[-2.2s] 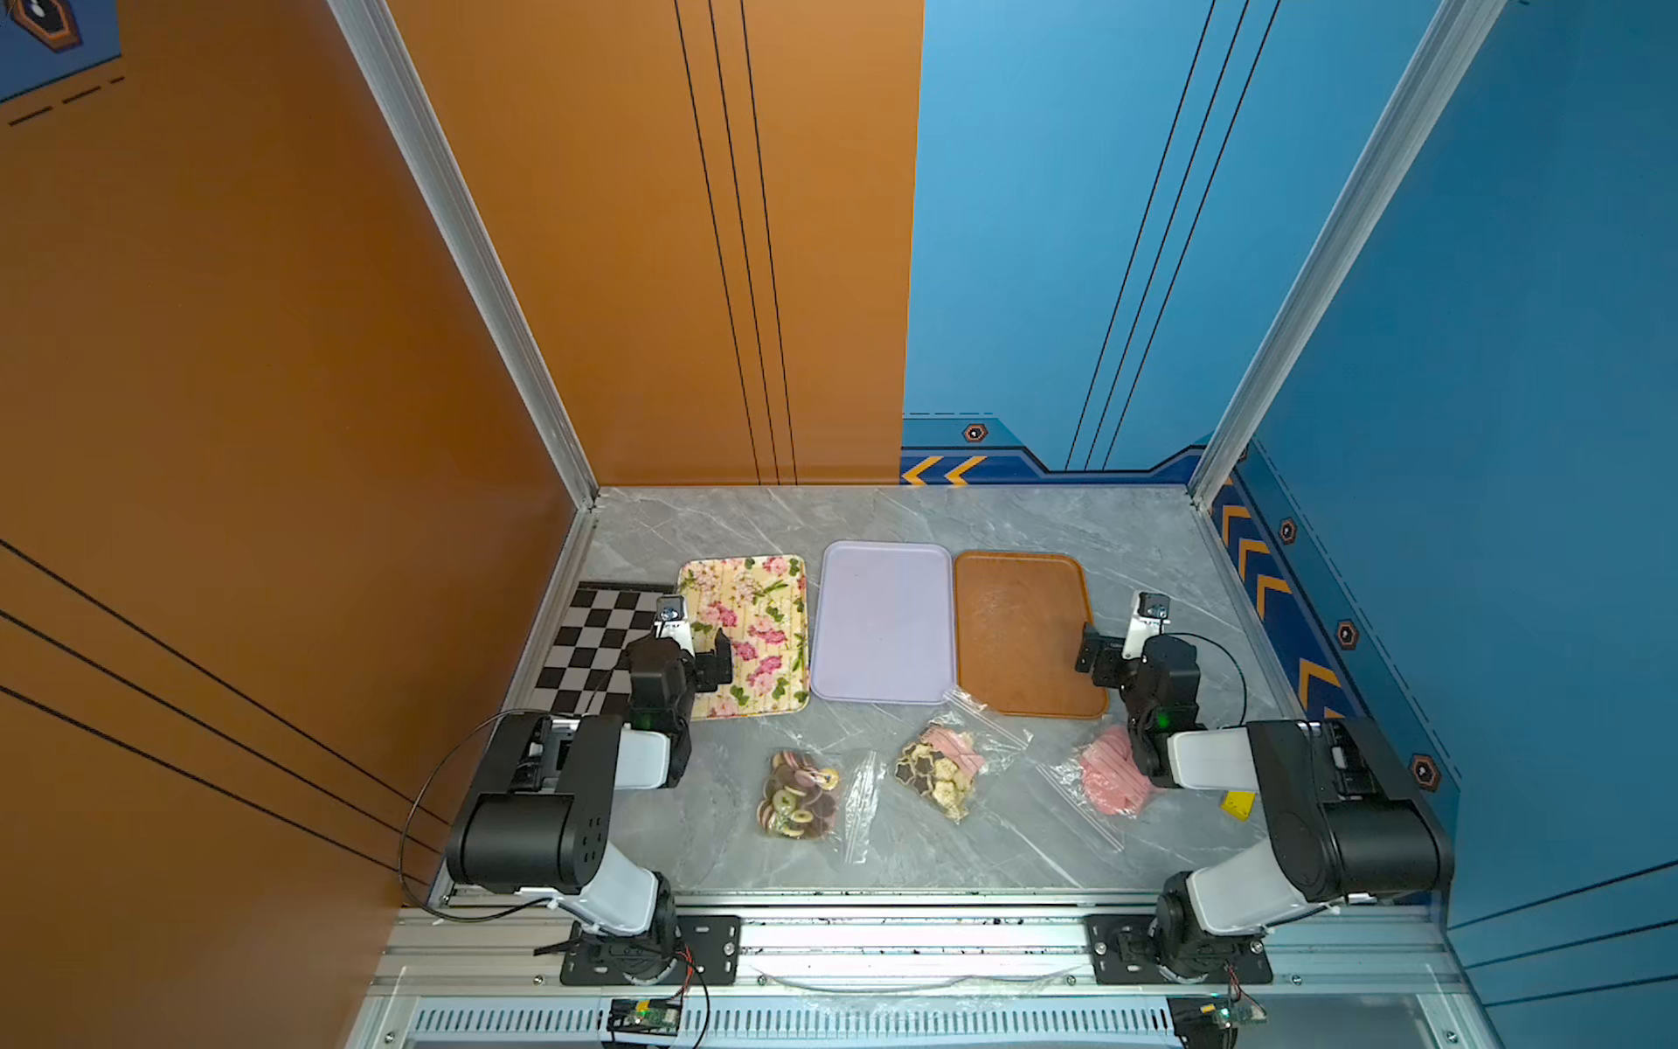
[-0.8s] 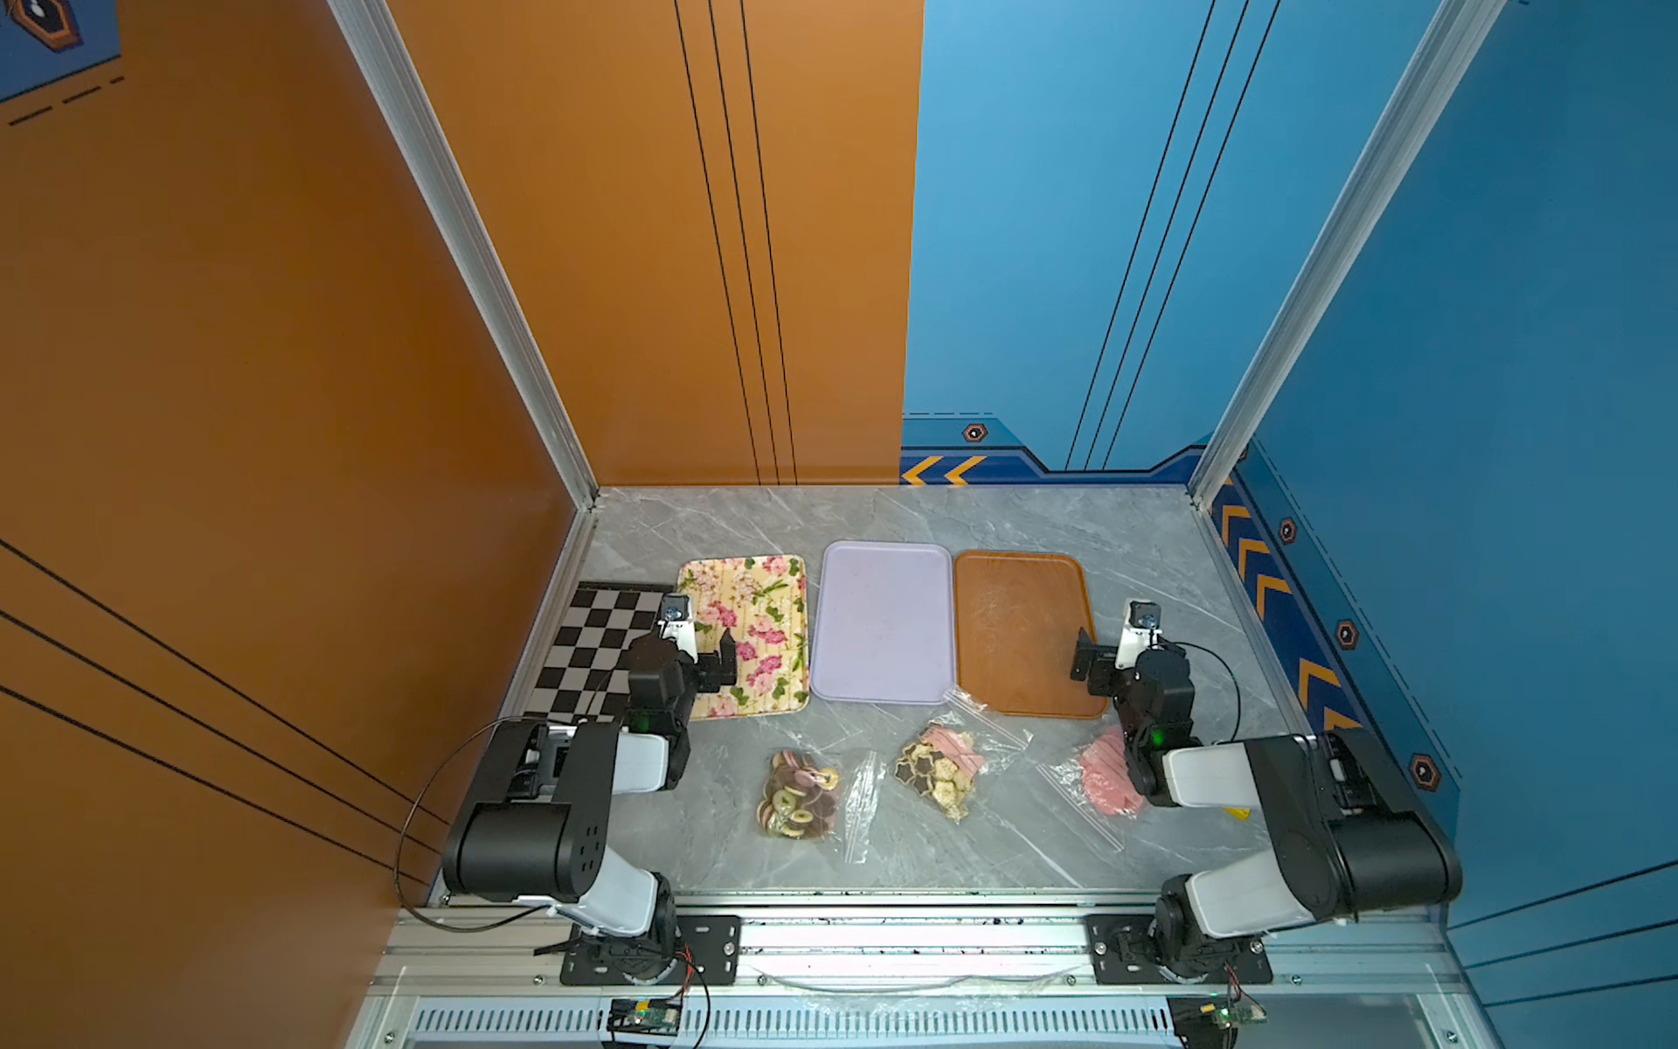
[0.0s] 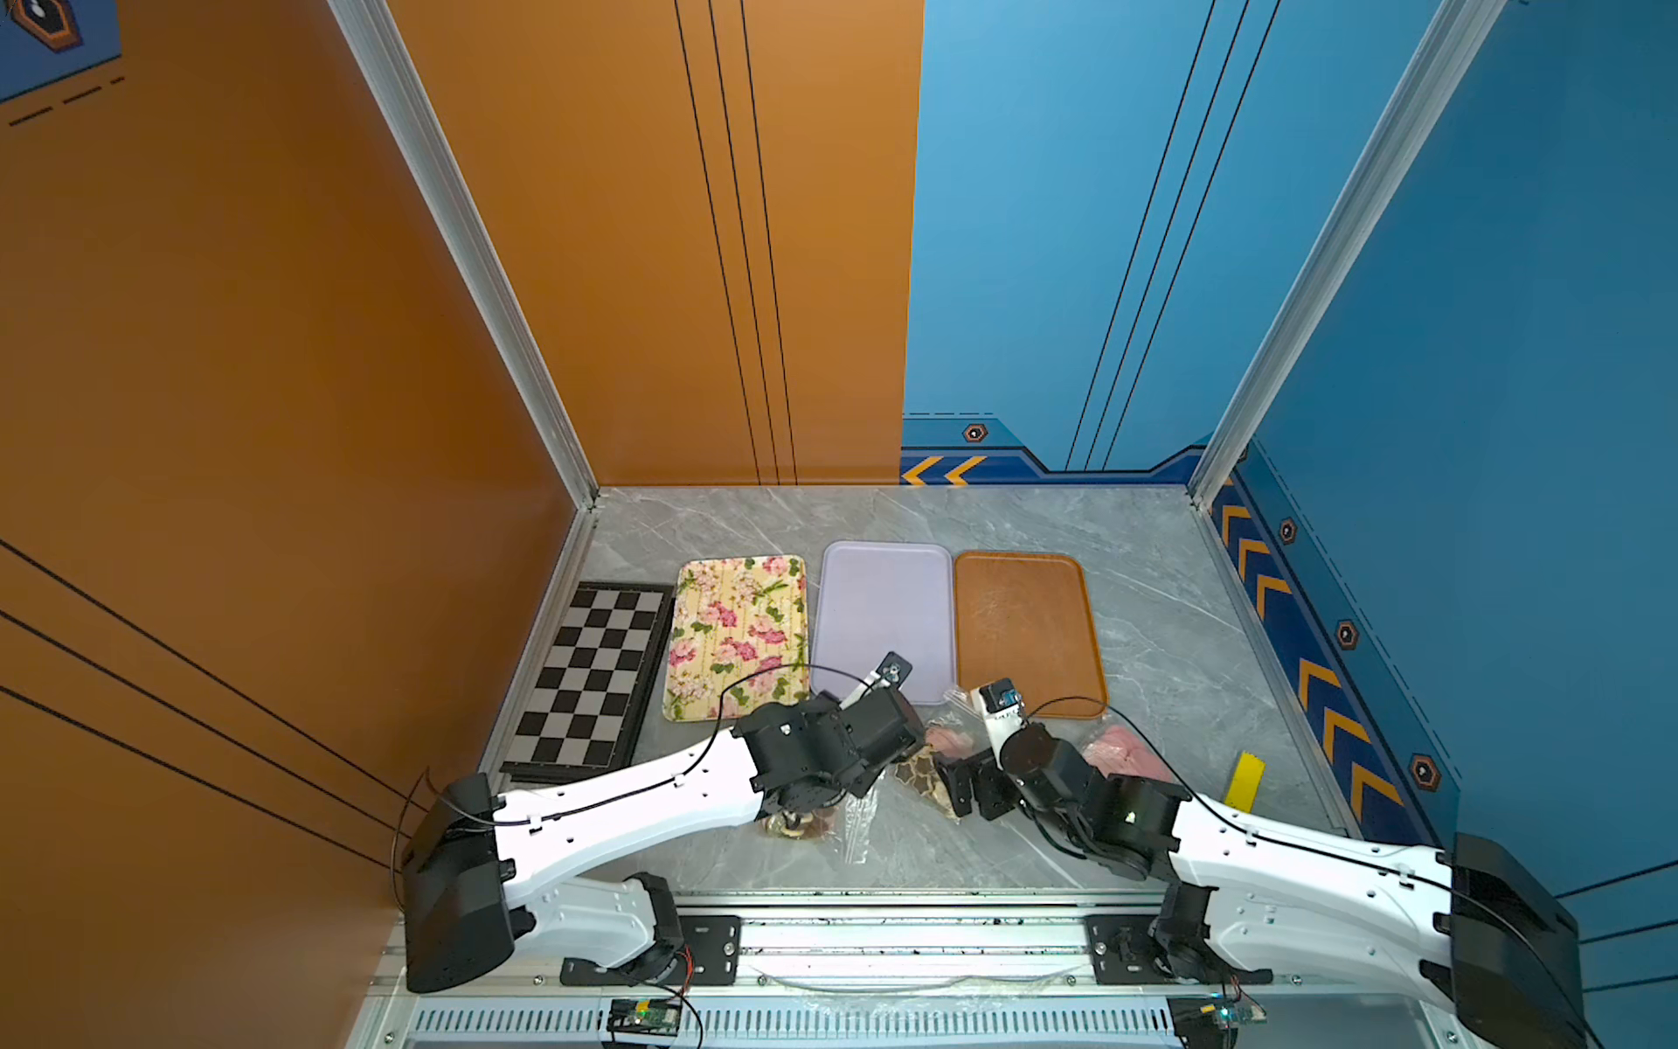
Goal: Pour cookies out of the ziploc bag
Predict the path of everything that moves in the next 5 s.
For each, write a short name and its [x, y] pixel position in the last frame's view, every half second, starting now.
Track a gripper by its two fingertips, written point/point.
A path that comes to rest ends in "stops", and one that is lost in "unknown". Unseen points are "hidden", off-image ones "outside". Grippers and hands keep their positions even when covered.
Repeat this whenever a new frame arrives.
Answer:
ziploc bag of yellow and pink cookies: [947, 763] [948, 762] [948, 761] [949, 761] [949, 761] [943, 757] [928, 747] [914, 749] [900, 750] [916, 742] [916, 737]
robot's left gripper: [835, 713]/[873, 741] [795, 796]/[823, 816] [815, 797]/[842, 815] [822, 802]/[844, 815] [833, 805]/[843, 811] [834, 806]/[834, 807] [816, 806]/[817, 806] [800, 795]/[801, 795] [776, 790]/[777, 790] [767, 784]/[768, 784] [775, 796]/[786, 797]
robot's right gripper: [937, 761]/[996, 734] [941, 807]/[998, 782] [932, 812]/[989, 786] [930, 811]/[987, 786] [928, 809]/[985, 784] [927, 810]/[984, 784] [884, 814]/[938, 785] [812, 814]/[861, 782] [804, 804]/[853, 775] [853, 787]/[908, 760] [802, 822]/[854, 785]

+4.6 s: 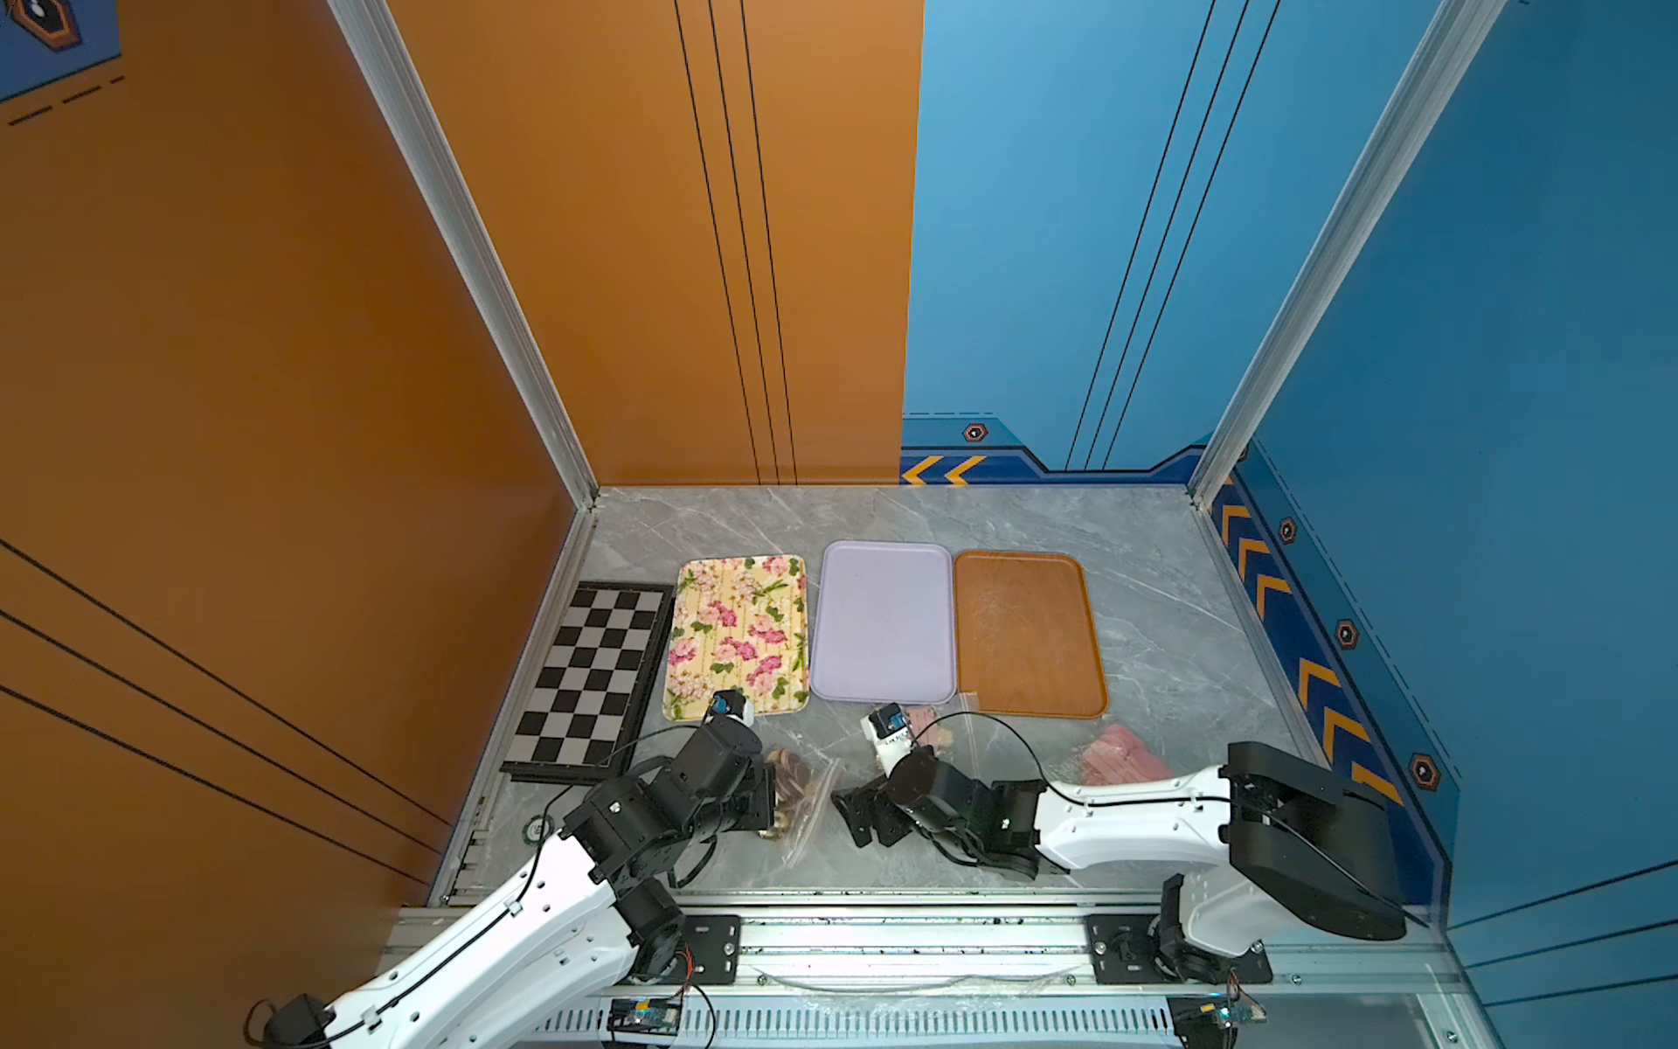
ziploc bag of brown and cream cookies: [792, 792] [797, 792] [805, 807] [815, 818] [819, 817] [816, 802] [824, 782] [835, 766] stops
robot's left gripper: [767, 784]/[768, 784] [783, 808]/[802, 810] [798, 815]/[817, 819] [817, 825]/[840, 833] [773, 784]/[794, 786] [764, 785]/[785, 788] [778, 782]/[798, 787] [804, 768]/[828, 779] [821, 770]/[843, 778] [830, 779]/[850, 785] [846, 778]/[847, 778]
robot's right gripper: [834, 796]/[888, 764] [808, 823]/[859, 788] [839, 811]/[892, 778] [893, 805]/[947, 779] [819, 848]/[852, 827] [828, 844]/[836, 839] [832, 802]/[833, 802] [848, 780]/[849, 779] stops

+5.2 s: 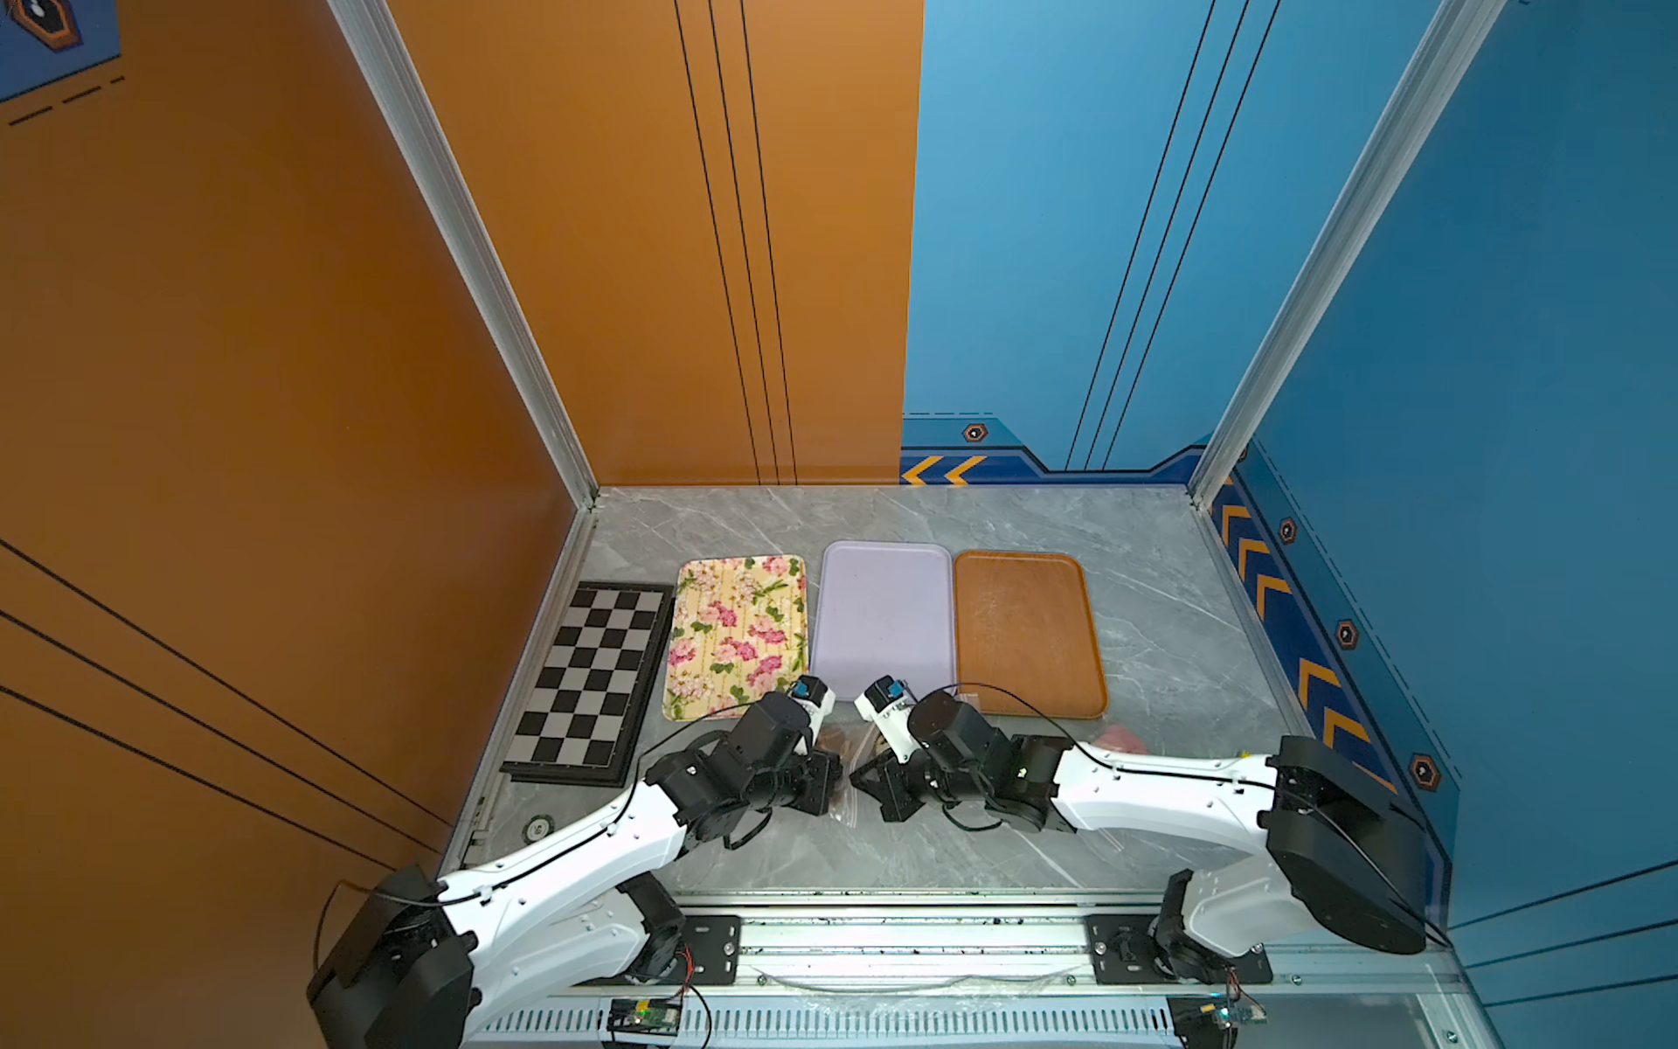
robot's left gripper: [839, 771]/[840, 771] [818, 756]/[850, 771] [787, 733]/[824, 748] [813, 765]/[848, 789] [829, 745]/[863, 773] [856, 757]/[869, 771] [863, 764]/[864, 765] [849, 757]/[849, 757] [843, 759]/[844, 759] [835, 759]/[836, 759] [830, 754]/[831, 754]
robot's right gripper: [853, 779]/[854, 779] [857, 768]/[858, 768] [845, 763]/[846, 762] [861, 768]/[862, 767] [865, 765]/[866, 765] [869, 767]/[870, 767] [868, 766]/[869, 765] [891, 741]/[904, 732] [848, 765]/[867, 748] [838, 765]/[844, 759] [846, 747]/[847, 746]

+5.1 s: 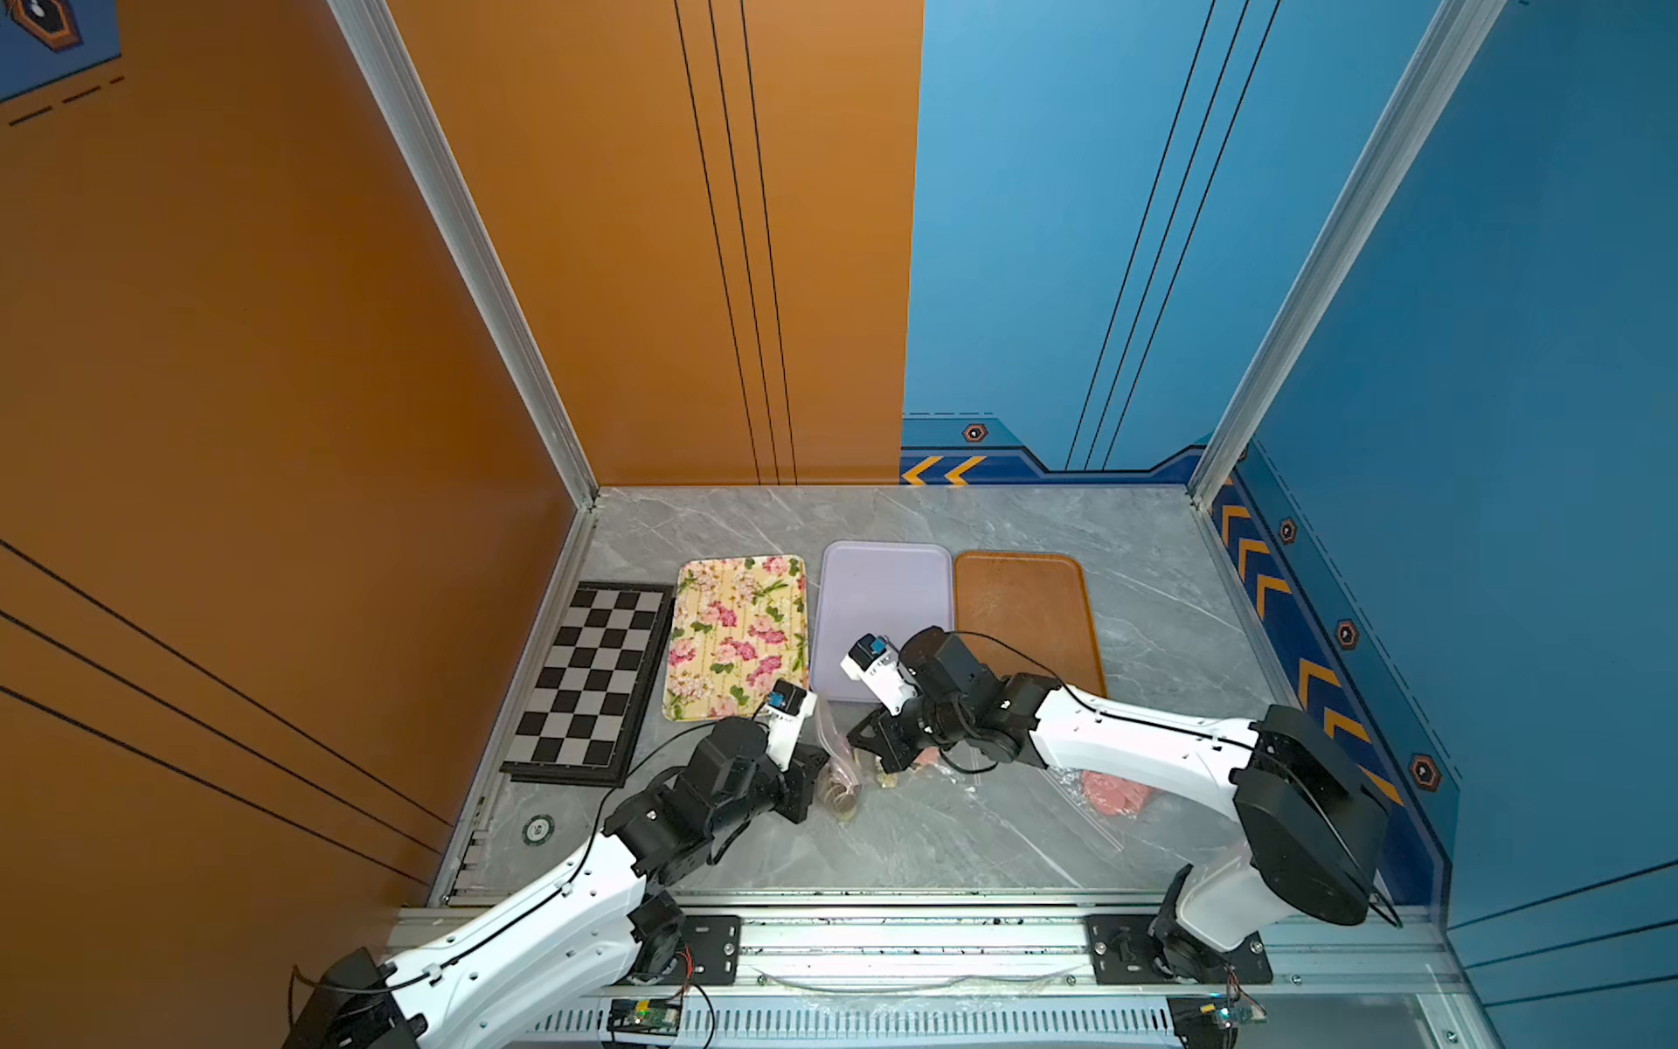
robot's right gripper: [850, 739]/[851, 738] [829, 759]/[850, 738] [821, 763]/[838, 745] [810, 753]/[822, 740] [820, 747]/[820, 747] [831, 740]/[831, 740] [832, 752]/[848, 736] [831, 738]/[851, 716] [865, 716]/[886, 701] [850, 733]/[869, 716] [821, 758]/[837, 739]

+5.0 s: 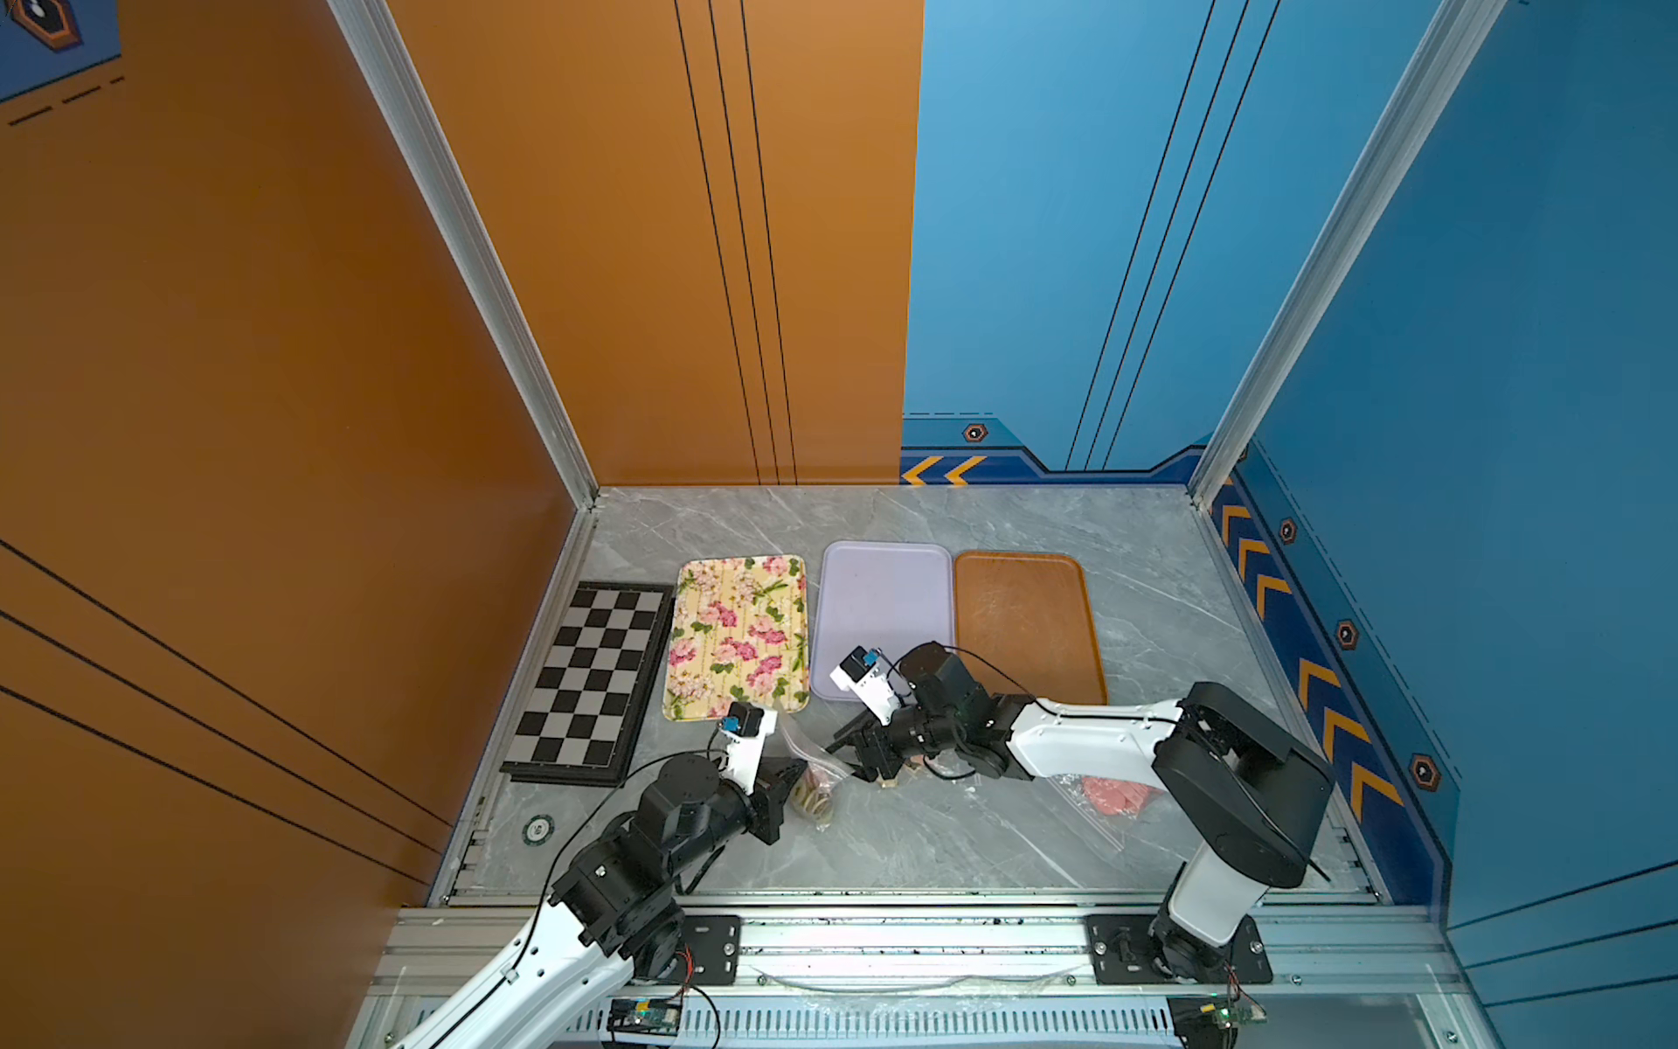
robot's right gripper: [821, 758]/[837, 739] [809, 775]/[820, 753] [810, 774]/[814, 765] [820, 754]/[820, 754] [825, 746]/[831, 738] [802, 779]/[808, 768] [807, 770]/[807, 769] [825, 743]/[825, 742] [833, 732]/[834, 732] [842, 730]/[843, 729] [871, 702]/[872, 702]

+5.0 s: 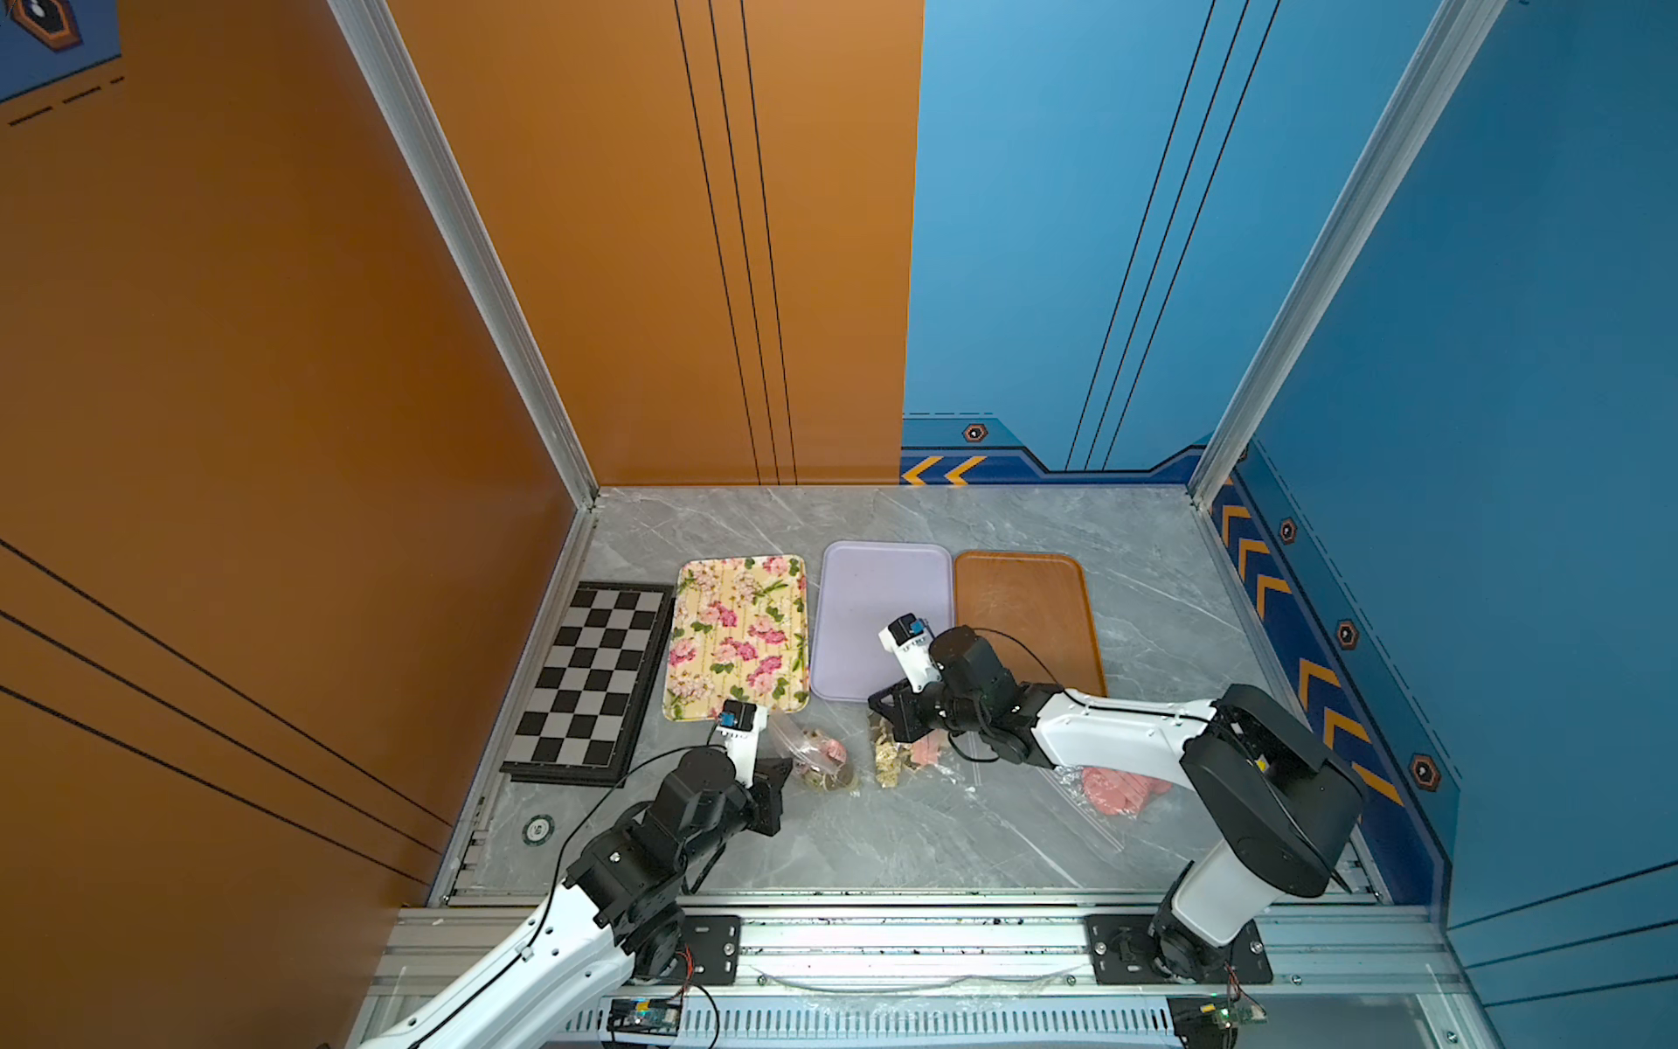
ziploc bag of brown and cream cookies: [818, 755] [818, 758] [823, 758] [822, 759] [827, 754] [833, 744] [844, 726] stops
robot's left gripper: [790, 765]/[791, 766] [791, 766]/[792, 766] [795, 763]/[796, 763] [799, 762]/[800, 762] [799, 757]/[799, 757] [791, 750]/[791, 750] [784, 754]/[802, 758] [813, 725]/[836, 734] [842, 711]/[843, 712] [808, 717]/[809, 718] [812, 723]/[832, 731]
robot's right gripper: [871, 702]/[872, 702] [825, 744]/[841, 726] [810, 760]/[826, 739] [817, 751]/[817, 751] [836, 729]/[837, 729] [843, 720]/[844, 720] [861, 701]/[862, 701] stops

